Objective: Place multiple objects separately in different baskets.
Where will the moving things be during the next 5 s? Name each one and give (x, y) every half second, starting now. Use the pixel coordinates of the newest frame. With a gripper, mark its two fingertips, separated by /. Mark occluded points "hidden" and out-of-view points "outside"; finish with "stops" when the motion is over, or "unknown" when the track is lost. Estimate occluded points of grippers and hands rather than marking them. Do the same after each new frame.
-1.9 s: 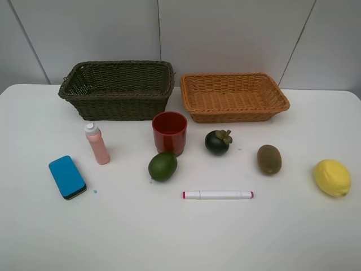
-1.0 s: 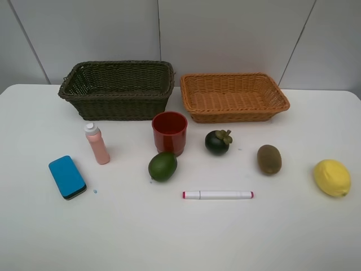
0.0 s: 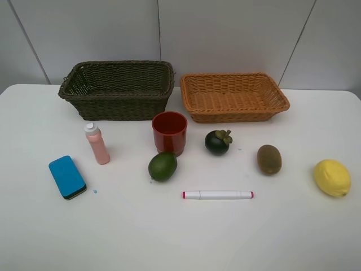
yellow lemon: (332, 178) (332, 178) (332, 178) (332, 178) (332, 178) (332, 178) (332, 178) (331, 179) (335, 169) (328, 96) (286, 71)
black robot gripper: outside outside outside (320, 163)/(360, 158) (314, 172)/(360, 168) (314, 177)/(360, 173) (311, 185)/(358, 178) (315, 186)/(351, 179) (321, 175)/(352, 169) (311, 103)/(345, 95) (271, 77)/(299, 70)

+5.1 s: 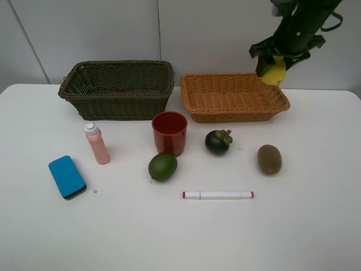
yellow lemon: (273, 71) (259, 93) (257, 99) (256, 98) (255, 97) stops
black robot gripper: (259, 76)/(284, 70) (248, 99)/(270, 93) (246, 105)/(267, 100) (248, 100)/(273, 94) (250, 93)/(279, 86) (253, 89)/(288, 83) (263, 101)/(304, 99) (257, 140)/(299, 143) (250, 160)/(291, 163) (247, 166)/(286, 168) (253, 166)/(281, 167)

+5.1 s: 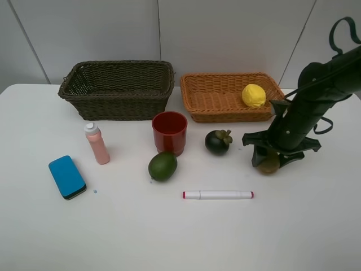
brown kiwi: (268, 159) (268, 157) (277, 103) (275, 49) (248, 61) (225, 90) (220, 96) (215, 102) stops
black robot gripper: (255, 166)/(279, 167) (255, 164)/(280, 165) (263, 111)/(290, 111) (261, 58)/(287, 57) (236, 69)/(259, 68) (216, 96)/(239, 94) (214, 98)/(242, 95) (213, 101)/(244, 96) (213, 102)/(245, 97) (216, 63)/(253, 62) (206, 75)/(248, 73)

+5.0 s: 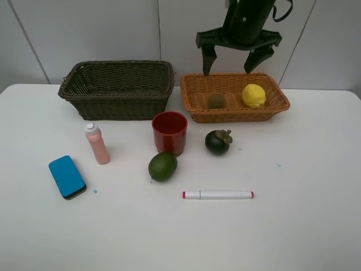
dark mangosteen: (218, 142) (218, 142) (218, 142) (218, 142) (218, 142) (218, 142) (218, 139) (223, 110) (228, 95) (234, 81) (234, 84)
black robot gripper: (206, 75)/(248, 73) (208, 131)/(250, 127) (204, 141)/(242, 138) (204, 145)/(238, 142) (204, 149)/(234, 146) (204, 150)/(231, 148) (205, 147)/(231, 145) (206, 116)/(236, 115) (214, 101)/(241, 99) (222, 87)/(246, 85) (222, 88)/(248, 86)

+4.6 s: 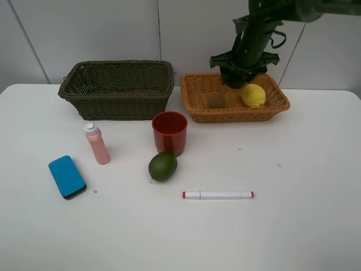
brown kiwi: (217, 102) (215, 102) (213, 102) (209, 101) stops
dark mangosteen: (235, 78) (234, 86) (233, 94) (231, 97) stops
black robot gripper: (223, 84)/(247, 82) (221, 89)/(249, 86) (219, 94)/(251, 90) (221, 91)/(256, 88) (220, 68)/(259, 60) (229, 92)/(260, 75) (239, 142)/(257, 119) (244, 187)/(252, 160) (243, 217)/(244, 187) (238, 224)/(238, 192) (240, 226)/(239, 194)

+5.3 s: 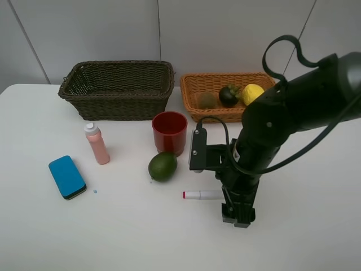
white marker with pink ends: (218, 195) (218, 195) (218, 195) (218, 195) (220, 205) (220, 205) (217, 197) (205, 161) (183, 101) (151, 55) (130, 43)
black robot gripper: (241, 226)/(240, 194) (230, 218)/(230, 188) (230, 225)/(229, 193) (229, 225)/(229, 194) (231, 214)/(230, 204) (231, 214)/(230, 204) (227, 206)/(227, 195) (216, 171)/(217, 160) (194, 113)/(197, 102) (159, 75)/(164, 61) (135, 71)/(141, 54)

